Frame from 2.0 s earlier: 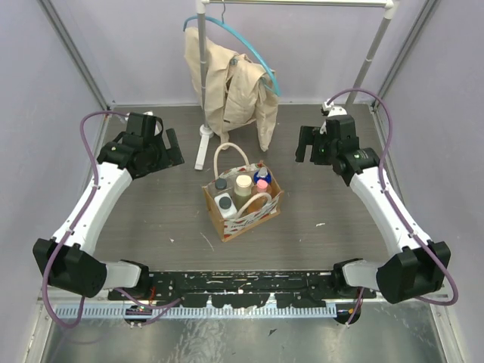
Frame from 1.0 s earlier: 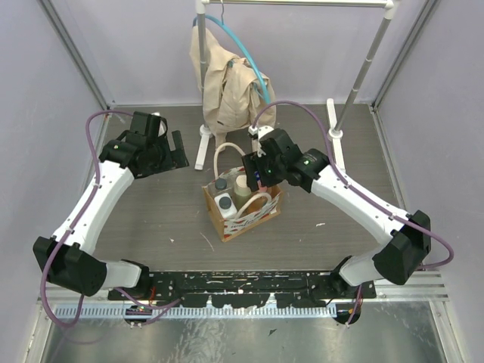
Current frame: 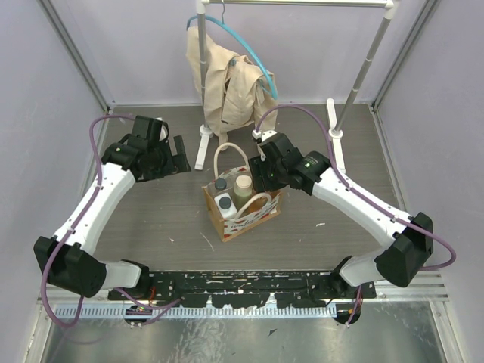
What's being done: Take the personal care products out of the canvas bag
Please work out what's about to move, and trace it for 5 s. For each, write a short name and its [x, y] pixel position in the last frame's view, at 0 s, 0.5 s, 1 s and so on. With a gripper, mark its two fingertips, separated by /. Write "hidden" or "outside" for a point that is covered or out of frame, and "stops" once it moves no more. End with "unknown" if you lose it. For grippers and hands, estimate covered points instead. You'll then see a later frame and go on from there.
peach bottle with pink cap: [259, 200] [261, 195] [271, 167] [299, 156] [315, 169] stops
robot's right gripper: [255, 188]/[271, 182] [260, 185]/[269, 182] [265, 152]/[276, 148] [306, 125]/[317, 123] [317, 149]/[327, 149] [306, 143]/[333, 145] [265, 135]/[287, 130] [250, 165]/[266, 161] [250, 171]/[262, 167] [254, 170]/[266, 167] [253, 174]/[265, 171]

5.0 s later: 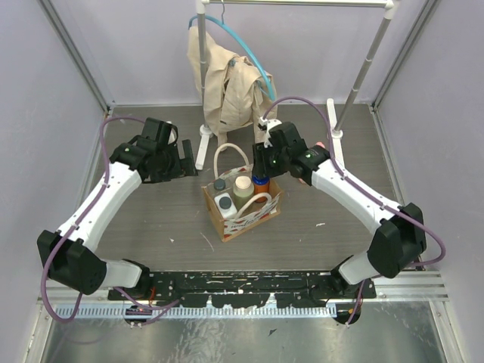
orange bottle with blue top: [261, 188] [261, 188] [261, 188] [263, 168] [279, 153] [295, 177] stops
robot's left gripper: [171, 179]/[196, 173] [171, 178]/[197, 172] [171, 179]/[197, 174] [172, 179]/[197, 174] [174, 176]/[200, 171] [203, 170]/[229, 171] [216, 179]/[238, 183] [214, 182]/[227, 184] [216, 182]/[229, 185] [217, 182]/[225, 184] [212, 184]/[226, 187]
robot's right gripper: [253, 173]/[265, 170] [252, 174]/[264, 171] [255, 174]/[263, 171] [259, 150]/[268, 147] [277, 130]/[286, 128] [292, 159]/[300, 158] [292, 155]/[306, 154] [291, 153]/[310, 152] [292, 153]/[311, 152] [288, 152]/[307, 150] [287, 149]/[306, 147]

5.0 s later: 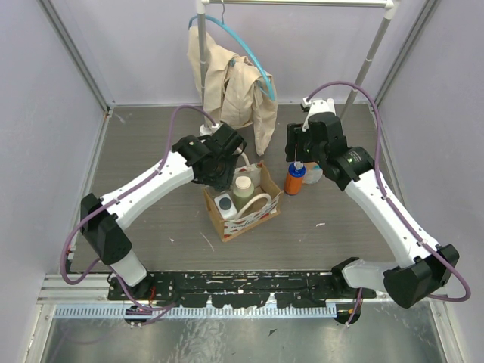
green bottle with cream cap: [243, 195] [243, 195] [243, 195] [243, 195] [243, 195] [244, 191] [250, 170] [281, 145] [283, 161] [282, 171] [282, 177]
clear bottle with dark cap: [222, 197] [221, 192] [217, 183] [195, 173] [166, 176] [173, 190] [178, 202] stops
robot's left gripper: [212, 184]/[226, 187] [214, 184]/[224, 187] [211, 169]/[220, 172] [181, 144]/[192, 146] [155, 157]/[166, 158] [164, 174]/[174, 174] [165, 186]/[182, 185] [160, 159]/[184, 157] [205, 176]/[226, 179] [218, 193]/[235, 198] [221, 199]/[231, 201]
robot's right gripper: [287, 149]/[306, 147] [283, 152]/[303, 149] [258, 167]/[277, 161] [239, 180]/[257, 172] [233, 189]/[249, 181] [237, 186]/[250, 179] [239, 154]/[254, 147] [273, 125]/[290, 121] [278, 145]/[294, 142] [277, 156]/[292, 153] [275, 161]/[290, 159]

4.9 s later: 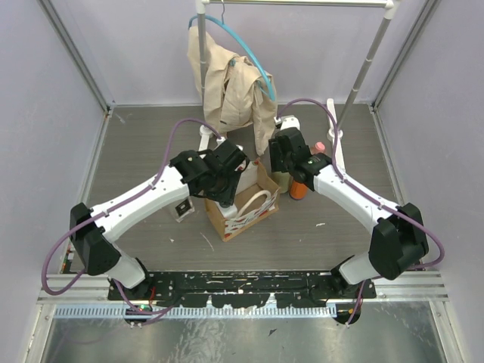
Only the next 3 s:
clear bottle with dark cap: [178, 202] [178, 202] [178, 202] [178, 202] [175, 213] [174, 237] [177, 236]
white bottle with dark cap: [228, 213] [226, 213] [214, 185] [181, 164] [167, 166] [172, 179] [177, 179]
robot's left gripper: [221, 199]/[231, 201] [219, 198]/[228, 201] [212, 164]/[222, 167] [169, 136]/[181, 138] [152, 131]/[163, 130] [164, 158]/[174, 158] [168, 161]/[177, 161]
robot's right gripper: [276, 161]/[290, 158] [270, 156]/[295, 153] [244, 155]/[271, 146] [242, 165]/[267, 156] [242, 173]/[267, 163] [245, 180]/[271, 172] [251, 179]/[278, 172]

